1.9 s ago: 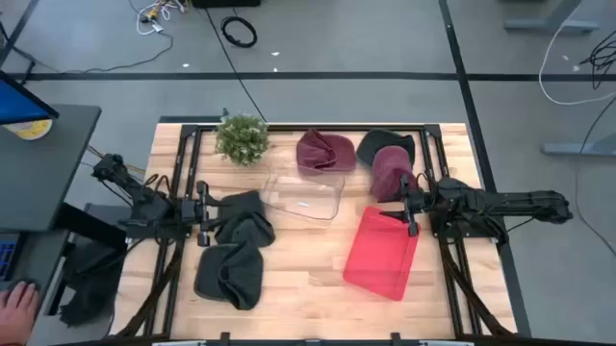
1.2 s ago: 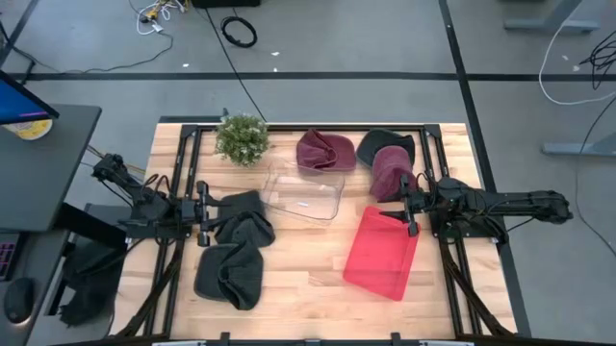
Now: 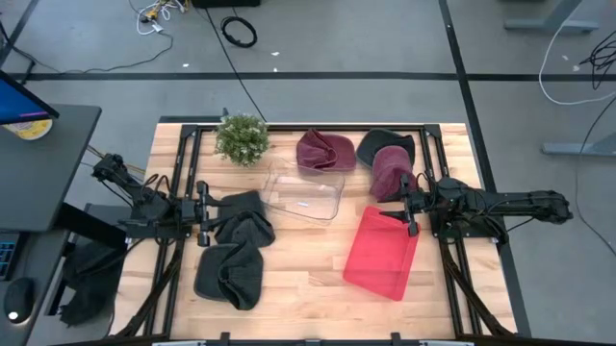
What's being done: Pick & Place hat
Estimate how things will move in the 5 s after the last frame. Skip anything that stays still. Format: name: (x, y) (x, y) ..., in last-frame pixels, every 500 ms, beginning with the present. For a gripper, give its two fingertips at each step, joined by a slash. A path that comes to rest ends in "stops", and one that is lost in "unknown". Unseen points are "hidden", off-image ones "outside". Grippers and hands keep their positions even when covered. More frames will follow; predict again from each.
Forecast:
robot's left gripper: (234, 205)/(234, 217) (234, 202)/(234, 212) (233, 194)/(235, 204) (231, 190)/(232, 198) (227, 182)/(227, 185) (221, 177)/(221, 177) (198, 151)/(198, 155) (193, 125)/(202, 135) (196, 121)/(210, 130) (204, 123)/(217, 130) (219, 134)/(229, 141)
robot's right gripper: (379, 213)/(377, 203) (379, 213)/(377, 203) (379, 213)/(377, 203) (378, 210)/(377, 200) (383, 202)/(381, 192) (394, 177)/(390, 173) (412, 150)/(407, 148) (385, 143)/(383, 135) (362, 135)/(367, 124) (368, 126)/(375, 116) (372, 135)/(378, 129)

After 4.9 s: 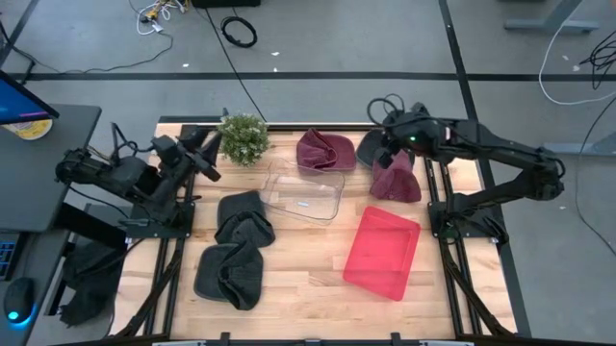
maroon cap: (394, 176) (394, 176) (394, 176) (394, 176) (394, 176) (394, 176) (391, 167) (377, 109) (339, 90) (297, 118) (293, 130)
robot's left gripper: (212, 128)/(223, 135) (242, 159)/(249, 168) (252, 167)/(260, 177) (254, 162)/(262, 173) (254, 162)/(262, 173) (254, 162)/(262, 172) (254, 161)/(262, 172) (255, 148)/(263, 160) (270, 130)/(280, 146) (274, 129)/(285, 144) (276, 128)/(285, 142)
robot's right gripper: (376, 133)/(382, 127) (363, 143)/(376, 135) (384, 148)/(398, 140) (403, 174)/(419, 167) (402, 176)/(415, 171) (407, 186)/(419, 183) (412, 180)/(412, 180) (388, 130)/(388, 130) (337, 111)/(337, 111) (298, 144)/(298, 144) (294, 154)/(294, 154)

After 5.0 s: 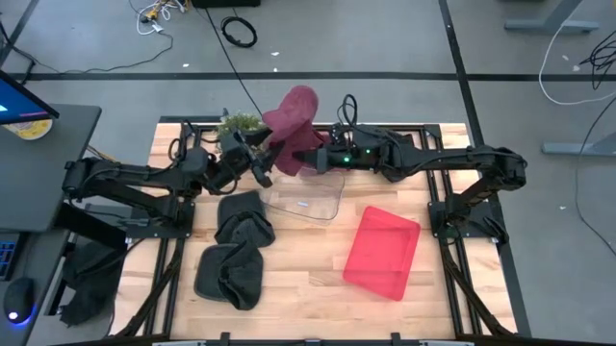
maroon cap: (293, 130) (308, 108) (360, 137) (387, 215) (390, 252) (380, 259) (377, 253) stops
robot's right gripper: (294, 154)/(294, 154) (307, 131)/(307, 131) (371, 165)/(371, 165) (410, 234)/(410, 234) (414, 265)/(414, 265) (400, 274)/(400, 274) (395, 266)/(395, 266) (392, 264)/(394, 264) (387, 270)/(402, 271) (374, 249)/(384, 252) (351, 246)/(355, 245)

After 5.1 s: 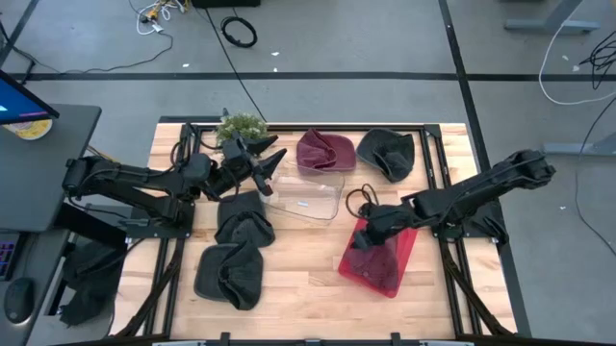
maroon cap: (324, 153) (324, 153) (324, 153) (324, 153) (324, 153) (324, 153) (325, 142) (333, 153) (337, 165) (330, 182) (328, 191)
robot's left gripper: (278, 137)/(286, 149) (278, 137)/(286, 149) (278, 137)/(286, 149) (280, 144)/(287, 157) (282, 152)/(288, 164) (281, 151)/(287, 163) (280, 150)/(287, 162) (280, 149)/(287, 162) (288, 151)/(291, 165) (288, 159)/(286, 175) (295, 166)/(292, 180)
robot's right gripper: (351, 247)/(354, 246) (367, 244)/(367, 244) (360, 199)/(360, 199) (359, 167)/(362, 162) (355, 173)/(357, 158) (347, 173)/(349, 159) (352, 161)/(352, 160) (358, 155)/(358, 155) (364, 194)/(364, 194) (361, 211)/(360, 210) (361, 218)/(361, 217)

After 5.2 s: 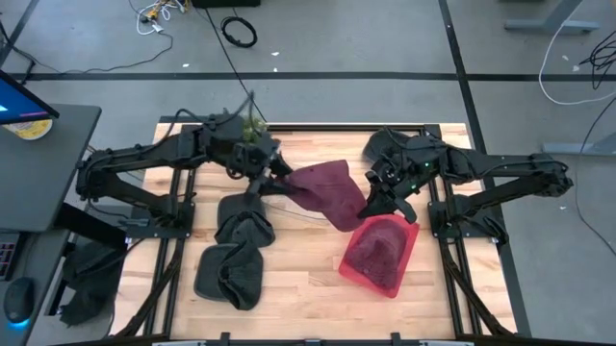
maroon cap: (328, 192) (328, 191) (303, 185) (296, 160) (293, 131) (279, 124) (285, 128) (296, 128) (308, 128) (325, 138) (354, 178)
robot's left gripper: (300, 180)/(295, 193) (298, 188)/(297, 189) (300, 171)/(300, 172) (285, 96)/(286, 96) (280, 99)/(280, 100) (277, 99)/(276, 100) (281, 104)/(281, 105) (296, 115)/(296, 116) (302, 123)/(302, 127) (296, 125)/(297, 138) (285, 123)/(288, 139)
robot's right gripper: (358, 217)/(358, 217) (355, 214)/(355, 213) (357, 201)/(357, 195) (353, 167)/(357, 161) (348, 134)/(346, 130) (327, 126)/(320, 125) (319, 130)/(307, 130) (321, 128)/(311, 126) (319, 129)/(319, 129) (346, 130)/(345, 130) (378, 170)/(377, 170)

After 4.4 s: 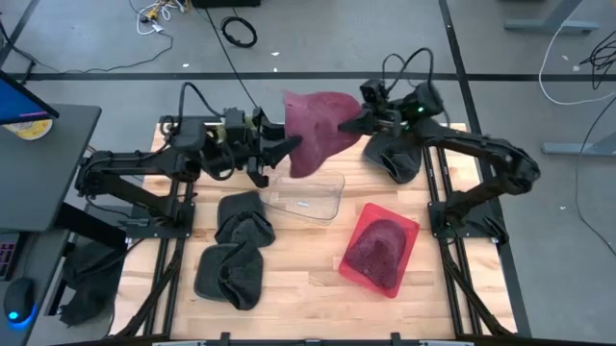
maroon cap: (376, 253) (376, 253) (376, 253) (376, 253) (376, 253) (376, 253) (376, 253) (376, 253) (381, 250) (383, 249) (390, 245)
maroon cap: (320, 130) (348, 170) (377, 211) (381, 233) (379, 244) (377, 247) (375, 250) (376, 250) (381, 246) (384, 245) (391, 241)
red plastic tray: (378, 250) (378, 250) (378, 250) (378, 250) (378, 250) (378, 250) (378, 250) (378, 250) (383, 246) (385, 245) (393, 242)
robot's left gripper: (300, 126)/(300, 137) (286, 124)/(289, 140) (283, 119)/(289, 134) (283, 118)/(289, 133) (284, 120)/(290, 135) (285, 124)/(290, 140) stops
robot's right gripper: (339, 128)/(339, 128) (370, 159)/(370, 159) (397, 207)/(397, 207) (395, 231)/(395, 230) (377, 240)/(377, 239) (375, 243)/(375, 243) (376, 245)/(377, 245) (378, 248)/(378, 247) (383, 239)/(383, 238) (387, 238)/(393, 228) (396, 232)/(402, 220)

